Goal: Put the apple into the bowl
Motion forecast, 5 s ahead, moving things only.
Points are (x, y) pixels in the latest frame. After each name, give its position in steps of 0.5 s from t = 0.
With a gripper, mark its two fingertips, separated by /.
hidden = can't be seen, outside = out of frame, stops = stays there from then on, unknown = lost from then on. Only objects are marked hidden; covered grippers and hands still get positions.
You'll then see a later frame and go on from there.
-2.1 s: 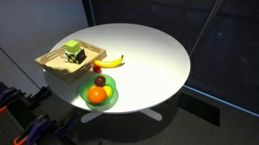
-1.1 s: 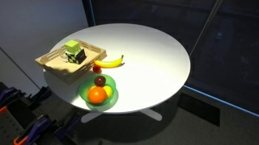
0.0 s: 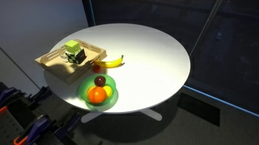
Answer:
gripper: outside outside (79, 7)/outside (88, 22)/(69, 15) (96, 23)/(75, 19) (96, 23)/(75, 19) (98, 26)/(78, 22) (103, 36)/(86, 34) (104, 47)/(88, 44) (104, 55)/(88, 52) (104, 61)/(89, 58)

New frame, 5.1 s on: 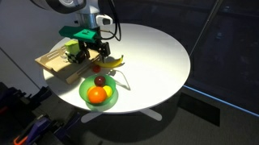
small red apple: (97, 69) (97, 69) (97, 69) (97, 69) (97, 69) (97, 69) (97, 69) (98, 69) (99, 69) (99, 66) (99, 62)
gripper: (104, 62)/(89, 59) (103, 66)/(89, 62) (102, 67)/(89, 63) (103, 69)/(89, 65) (104, 70)/(91, 66) (105, 71)/(92, 67) (105, 72)/(92, 68) (103, 72)/(95, 70) (103, 73)/(96, 70) (104, 70)/(97, 67) (105, 65)/(97, 63)

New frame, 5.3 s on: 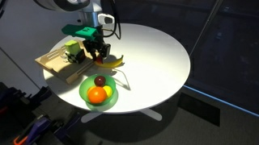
small red apple: (99, 60) (94, 61) (90, 66) (84, 74) (82, 81) (85, 84) (86, 86) stops
gripper: (103, 63)/(96, 61) (99, 65)/(91, 62) (95, 70)/(87, 67) (88, 79)/(80, 75) (86, 87)/(78, 82) (89, 90)/(79, 84) (91, 89)/(76, 81) (89, 82)/(73, 75) (82, 70)/(66, 64) (66, 60)/(49, 55) (45, 48)/(29, 43)

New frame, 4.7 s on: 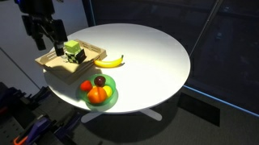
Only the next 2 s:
gripper: (60, 56)/(43, 51) (38, 43)/(22, 38) (29, 26)/(13, 21) (22, 8)/(6, 5) outside

